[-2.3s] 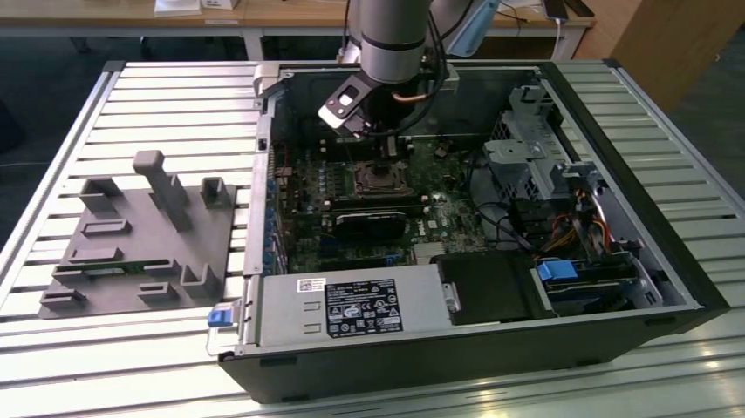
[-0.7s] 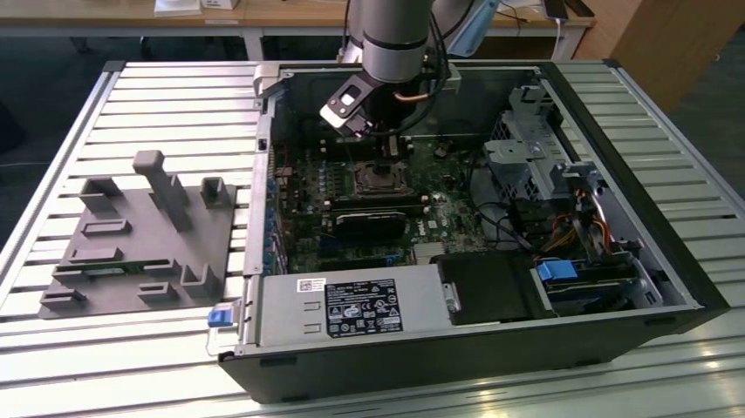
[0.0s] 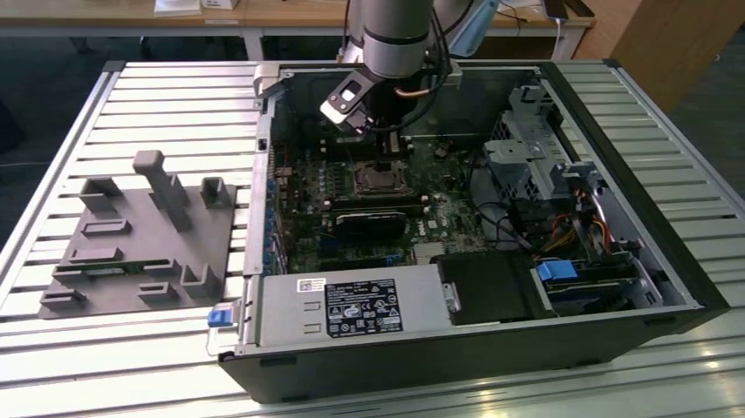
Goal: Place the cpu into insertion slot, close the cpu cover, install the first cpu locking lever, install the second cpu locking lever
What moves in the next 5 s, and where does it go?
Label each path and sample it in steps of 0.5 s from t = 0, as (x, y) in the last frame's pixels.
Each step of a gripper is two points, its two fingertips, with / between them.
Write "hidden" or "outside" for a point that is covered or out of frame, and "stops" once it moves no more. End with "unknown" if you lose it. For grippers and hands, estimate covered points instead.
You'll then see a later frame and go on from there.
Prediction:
gripper: (382, 176)/(382, 175) (383, 172)/(383, 171) (383, 168)/(383, 167) (383, 164)/(383, 164) (384, 161)/(384, 161) (386, 155)/(386, 155) stops

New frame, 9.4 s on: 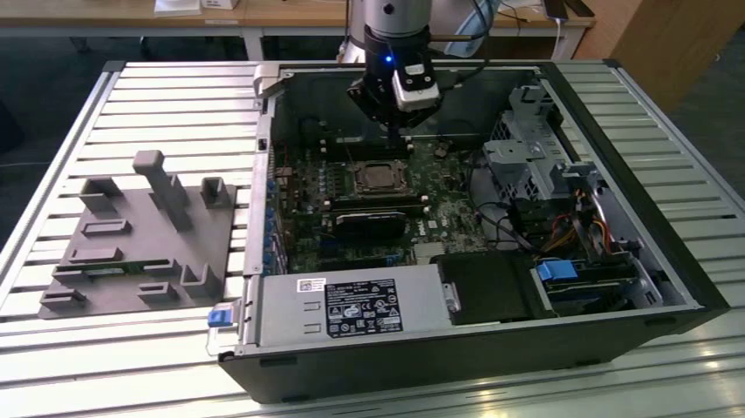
gripper: (393, 151)/(393, 151) (393, 150)/(393, 150) (393, 150)/(393, 150) (393, 149)/(393, 149) (393, 148)/(392, 149) (392, 148)/(392, 148) (387, 149)/(387, 149) (385, 149)/(384, 149) (382, 149)/(381, 149) (378, 149)/(378, 149) (373, 149)/(372, 150)

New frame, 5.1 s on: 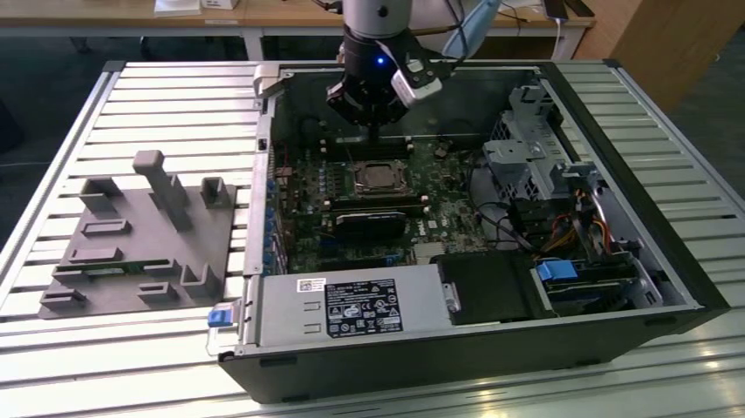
gripper: (371, 150)/(371, 150) (367, 150)/(366, 150) (362, 150)/(362, 150) (358, 151)/(358, 151) (353, 152)/(353, 152) (348, 153)/(348, 153) (344, 153)/(344, 154) (340, 154)/(340, 154) stops

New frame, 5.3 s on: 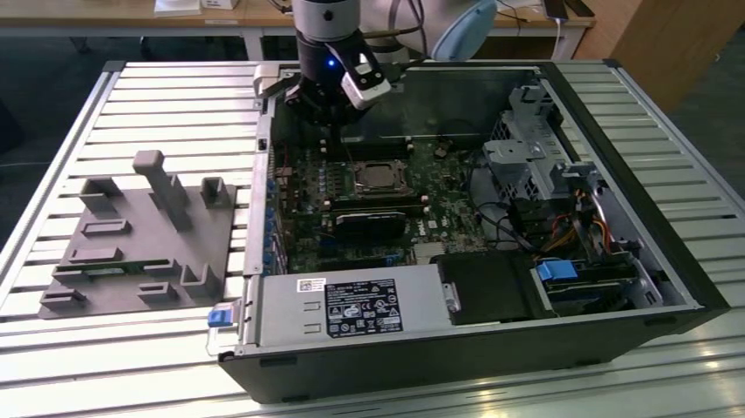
metal CPU locking lever: (349, 153) (349, 153) (349, 153) (349, 153) (350, 152) (352, 151) (354, 150) (359, 149) (367, 151) stops
gripper: (336, 150)/(336, 150) (336, 148)/(335, 149) (335, 147)/(335, 147) (336, 147)/(336, 147) (339, 147)/(339, 147) (344, 147)/(343, 147) (349, 146)/(348, 146) (354, 146)/(354, 146) stops

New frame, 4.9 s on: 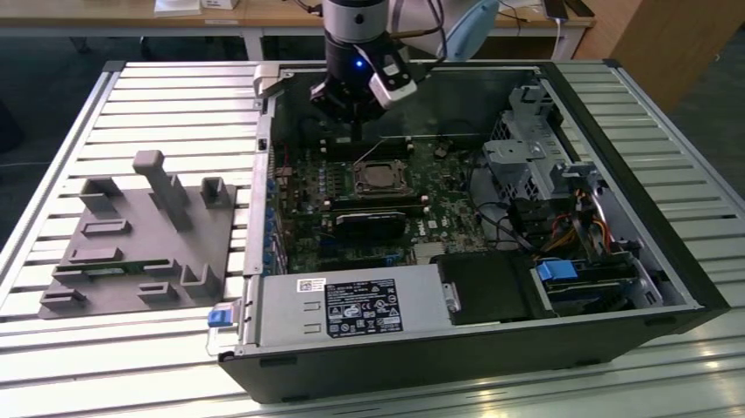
gripper: (356, 145)/(356, 145) (364, 145)/(364, 145) (367, 146)/(367, 146) (367, 147)/(367, 147) (368, 148)/(368, 148) (369, 149)/(369, 149) (370, 149)/(370, 149) (373, 149)/(372, 149) stops

